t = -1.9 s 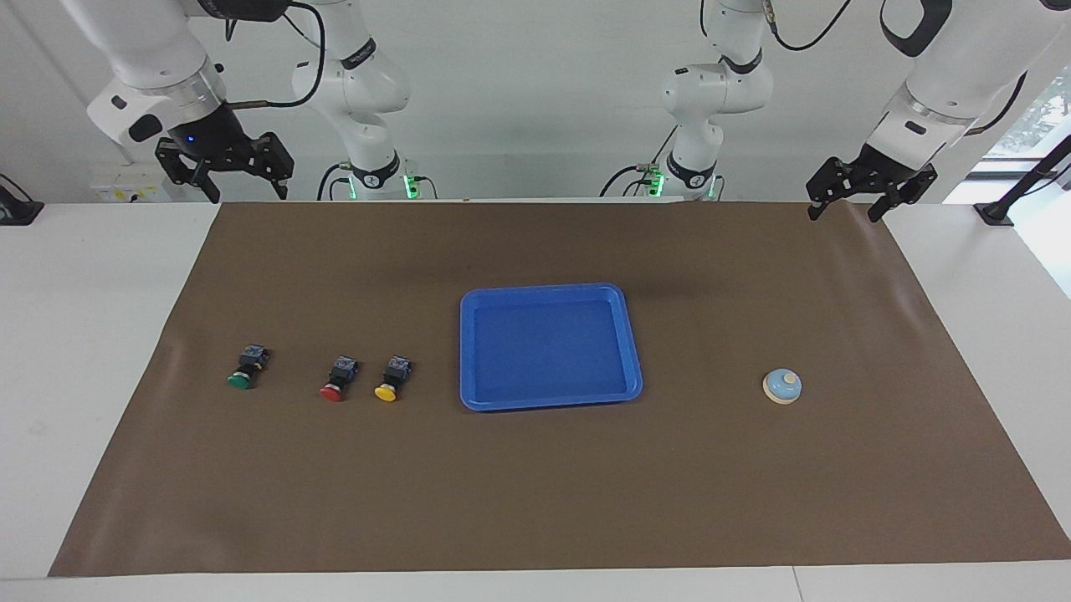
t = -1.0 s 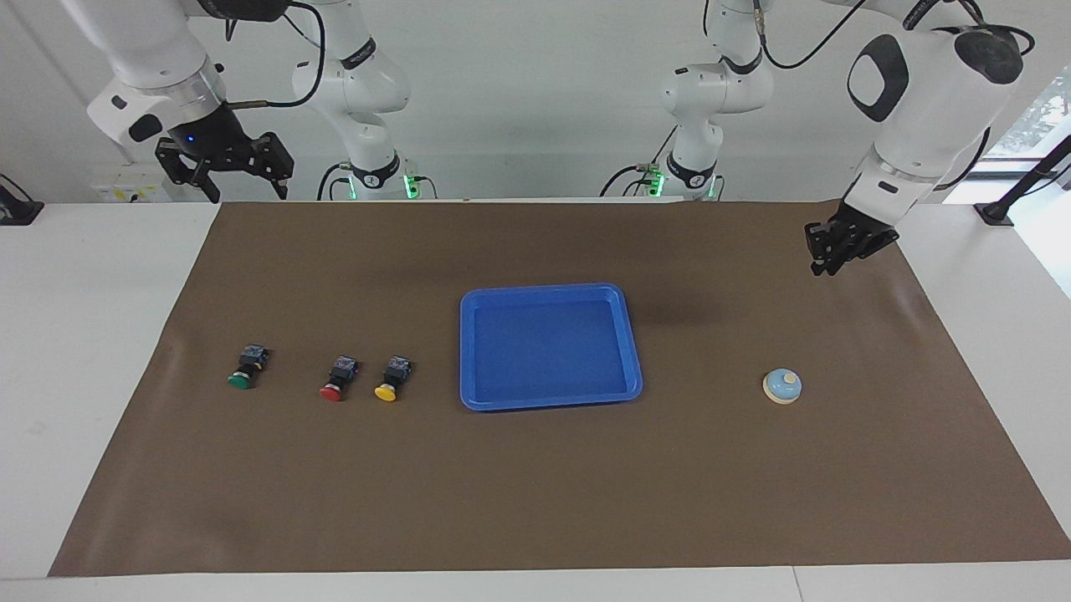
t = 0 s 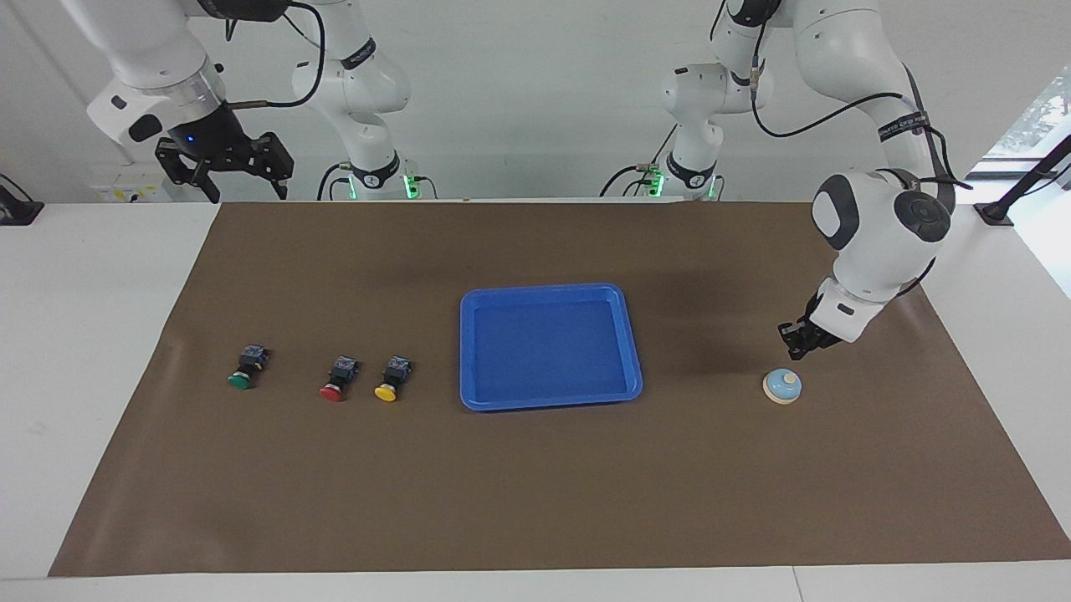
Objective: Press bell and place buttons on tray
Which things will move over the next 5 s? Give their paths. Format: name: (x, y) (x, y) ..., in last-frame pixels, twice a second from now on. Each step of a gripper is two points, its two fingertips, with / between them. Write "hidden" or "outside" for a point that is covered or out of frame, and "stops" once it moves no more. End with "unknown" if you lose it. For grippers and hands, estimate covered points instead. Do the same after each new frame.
robot's left gripper: (798, 355)/(798, 355) (791, 367)/(791, 367) (790, 375)/(790, 375) (800, 364)/(800, 364) (823, 291)/(861, 286) (836, 222)/(888, 217) (825, 225)/(877, 220) stops
robot's right gripper: (217, 197)/(280, 194) (217, 197)/(280, 194) (217, 197)/(280, 194) (219, 193)/(282, 190) (218, 186)/(281, 183) (247, 220)/(307, 220) (324, 297)/(374, 304) (350, 346)/(395, 355) (365, 367)/(409, 375) (374, 371)/(417, 379) (376, 373)/(418, 383)

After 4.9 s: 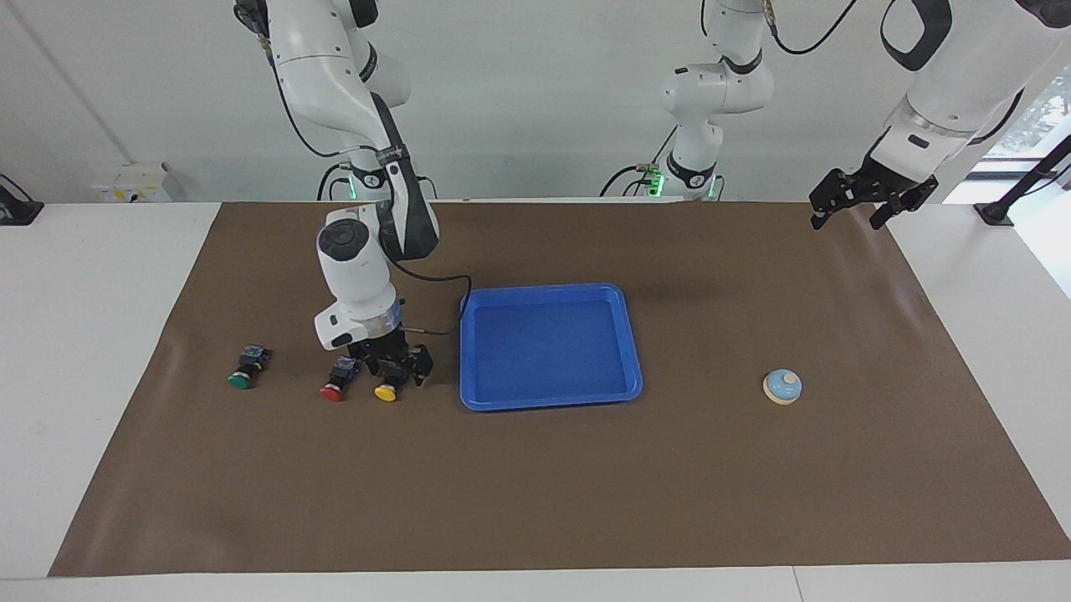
yellow push button: (393, 378) (396, 379) (408, 370) (467, 348) (499, 342) stops
robot's right gripper: (376, 373)/(418, 383) (388, 379)/(408, 384) (388, 372)/(407, 376) (469, 338)/(490, 341) (492, 344)/(511, 346) (487, 346)/(509, 348) (458, 329)/(501, 339) (337, 331)/(380, 346) (320, 352)/(360, 367) (320, 373)/(360, 386) (332, 382)/(350, 387)

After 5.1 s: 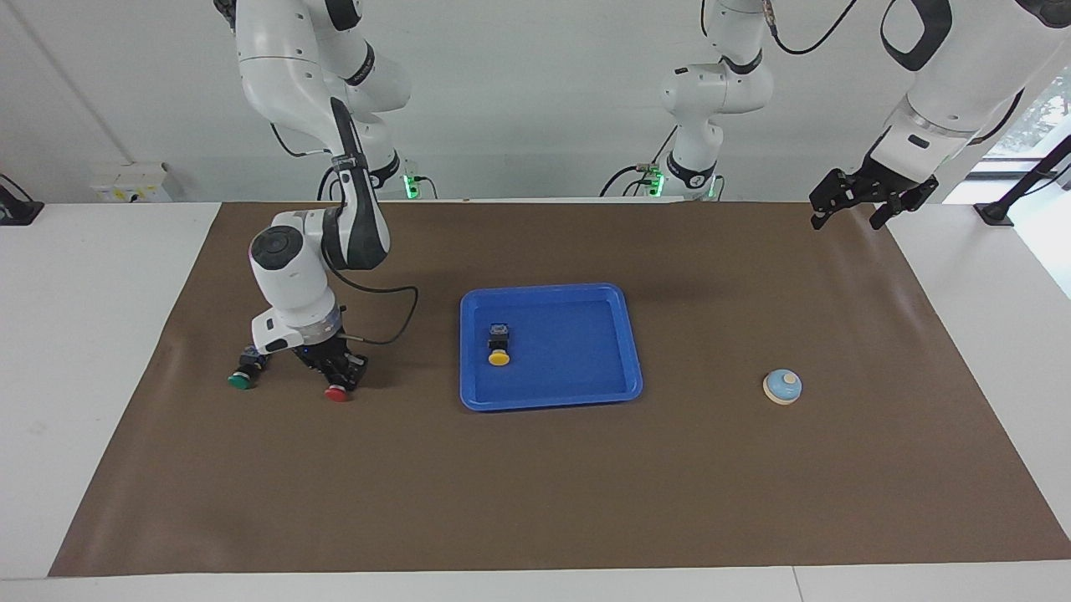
red push button: (341, 378) (382, 369) (474, 352) (550, 341) stops
robot's right gripper: (333, 381)/(351, 387) (377, 368)/(398, 372) (505, 332)/(525, 334) (539, 347)/(558, 348) (533, 347)/(558, 349) (504, 331)/(550, 341) (357, 334)/(406, 348) (253, 351)/(301, 361) (223, 355)/(267, 363) (231, 361)/(274, 368) (243, 364)/(263, 367)

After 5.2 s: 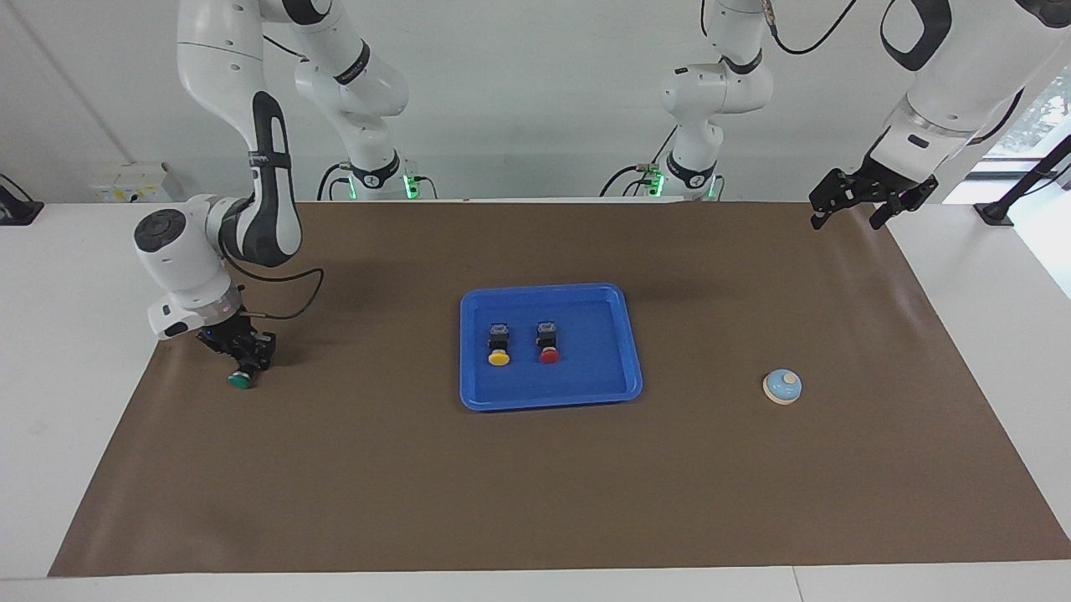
green push button: (248, 366) (308, 359) (428, 341) (541, 322) (585, 324) stops
robot's right gripper: (244, 363)/(263, 366) (283, 358)/(304, 359) (421, 339)/(444, 340) (544, 317)/(565, 318) (581, 322)/(601, 321) (582, 331)/(600, 330) (560, 323)/(598, 325) (490, 300)/(541, 310) (375, 289)/(432, 294) (256, 274)/(317, 273) (223, 205)/(285, 205)

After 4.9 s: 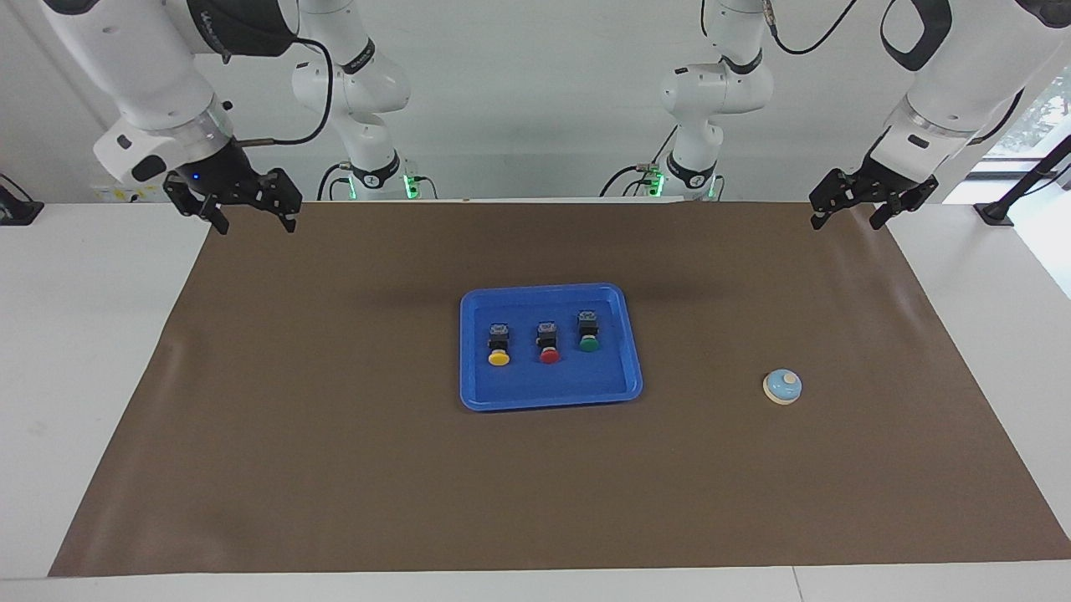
robot's left gripper: (821, 222)/(876, 222) (820, 241)/(855, 241) (821, 291)/(821, 291) (806, 356)/(806, 356) (804, 365)/(804, 365) (800, 370)/(800, 370) (793, 379)/(794, 379) (796, 369)/(797, 369) (817, 296)/(840, 295) (812, 218)/(863, 215) (810, 227)/(862, 226)
robot's right gripper: (225, 225)/(288, 224) (222, 187)/(284, 187) (220, 188)/(282, 188) (211, 192)/(275, 193) stops

